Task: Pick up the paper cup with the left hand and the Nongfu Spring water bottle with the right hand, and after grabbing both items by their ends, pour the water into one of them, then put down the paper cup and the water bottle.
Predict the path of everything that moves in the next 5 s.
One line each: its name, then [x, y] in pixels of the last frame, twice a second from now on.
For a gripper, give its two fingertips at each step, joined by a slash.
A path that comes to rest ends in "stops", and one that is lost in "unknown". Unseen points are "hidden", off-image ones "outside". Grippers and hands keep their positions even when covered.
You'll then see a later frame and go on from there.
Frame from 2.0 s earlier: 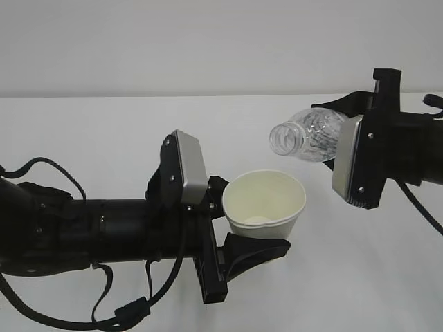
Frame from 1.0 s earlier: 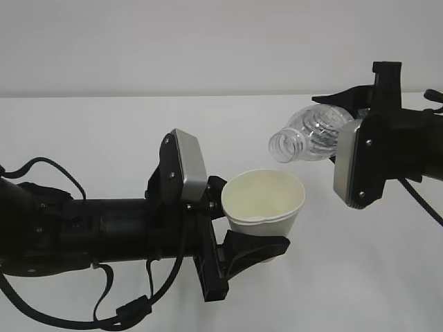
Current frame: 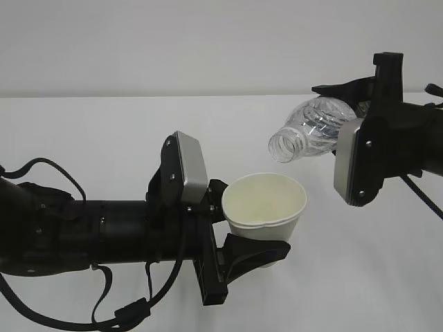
white paper cup: [264, 216] [266, 220] [266, 221] [263, 213] stops
clear plastic water bottle: [327, 125] [327, 121] [327, 119] stops
robot's left gripper: [269, 211]/[284, 245] [271, 216]/[285, 251] [271, 216]/[285, 251] [267, 208]/[283, 240] [263, 204]/[279, 234] [263, 204]/[279, 235] [264, 205]/[280, 236] stops
robot's right gripper: [314, 127]/[317, 93] [314, 121]/[316, 87] [314, 117]/[315, 83] [314, 115]/[315, 80] stops

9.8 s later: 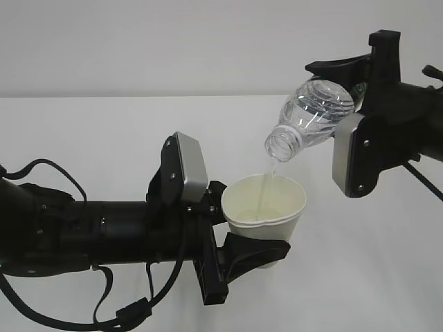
robot's right gripper: [311, 104]/[312, 70] [310, 104]/[312, 69] [310, 103]/[311, 69] [310, 103]/[311, 70] [310, 103]/[311, 70] [311, 102]/[311, 70] [311, 99]/[311, 66] [310, 94]/[310, 61] stops

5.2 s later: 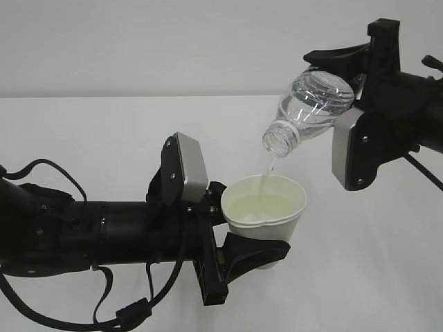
white paper cup: [264, 217] [262, 212] [259, 208] [254, 196] [253, 196] [251, 194] [249, 194] [245, 189] [240, 177] [230, 160] [216, 146]
clear plastic water bottle: [323, 103] [323, 101] [324, 95] [326, 87] [327, 75] [335, 64] [345, 54] [364, 63] [387, 66] [406, 69] [412, 70]
robot's left gripper: [269, 213]/[284, 244] [267, 208]/[282, 238] [264, 206]/[280, 235] [258, 193]/[276, 218] [257, 193]/[275, 217] [256, 191]/[274, 214] [250, 193]/[269, 216] [247, 188]/[267, 210] [243, 177]/[263, 196] [232, 160]/[254, 177] [216, 147]/[240, 161]
robot's right gripper: [310, 93]/[310, 60] [309, 93]/[311, 60] [308, 92]/[312, 58] [305, 88]/[313, 52] [306, 83]/[319, 47] [309, 80]/[326, 44] [313, 73]/[335, 41] [331, 89]/[357, 63] [353, 89]/[383, 70] [367, 91]/[398, 78] [374, 93]/[404, 83]

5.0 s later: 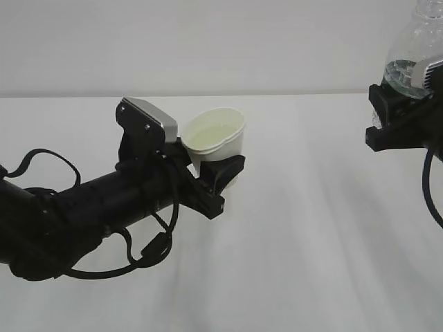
white paper cup: [215, 145] [186, 131] [154, 118] [119, 112] [99, 117] [101, 139] [102, 160] [99, 160] [84, 158] [77, 138] [74, 134]
clear plastic water bottle: [413, 71] [411, 73] [412, 76] [402, 92] [397, 101] [397, 101] [397, 100] [397, 102] [393, 106] stops
robot's left gripper: [216, 146]/[239, 160] [187, 133]/[210, 144] [154, 122]/[176, 130] [119, 116]/[142, 122] [96, 124]/[119, 128] [102, 141]/[124, 145] [100, 165]/[122, 169] [96, 165]/[118, 169] [78, 163]/[101, 165] [73, 142]/[96, 145] [71, 137]/[93, 139]
robot's right gripper: [374, 93]/[404, 83] [373, 97]/[403, 87] [374, 104]/[404, 94] [366, 119]/[394, 110] [362, 125]/[390, 118] [363, 122]/[391, 115] [363, 122]/[391, 115] [362, 124]/[390, 117] [360, 128]/[387, 121] stops

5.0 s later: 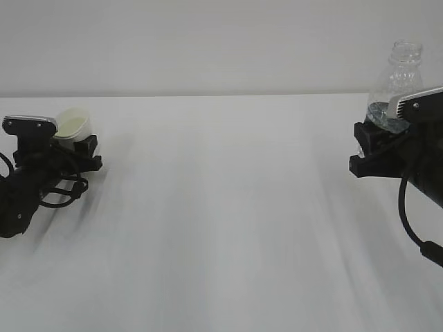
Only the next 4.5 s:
clear plastic water bottle: [391, 108] [391, 108] [391, 109] [391, 109] [391, 108] [394, 107] [403, 109] [409, 109] [380, 113] [361, 113]
robot's left gripper: [71, 137]/[93, 139] [72, 136]/[94, 138] [67, 136]/[98, 138] [61, 139]/[93, 141] [53, 148]/[86, 151] [52, 144]/[86, 150] [31, 128]/[68, 132] [16, 118]/[54, 119] stops
robot's right gripper: [359, 130]/[385, 123] [358, 131]/[385, 124] [358, 131]/[385, 124] [358, 131]/[385, 124] [359, 129]/[386, 122] [359, 129]/[386, 122] [364, 128]/[392, 123] [374, 129]/[401, 126] [352, 130]/[377, 127] [336, 130]/[360, 127]

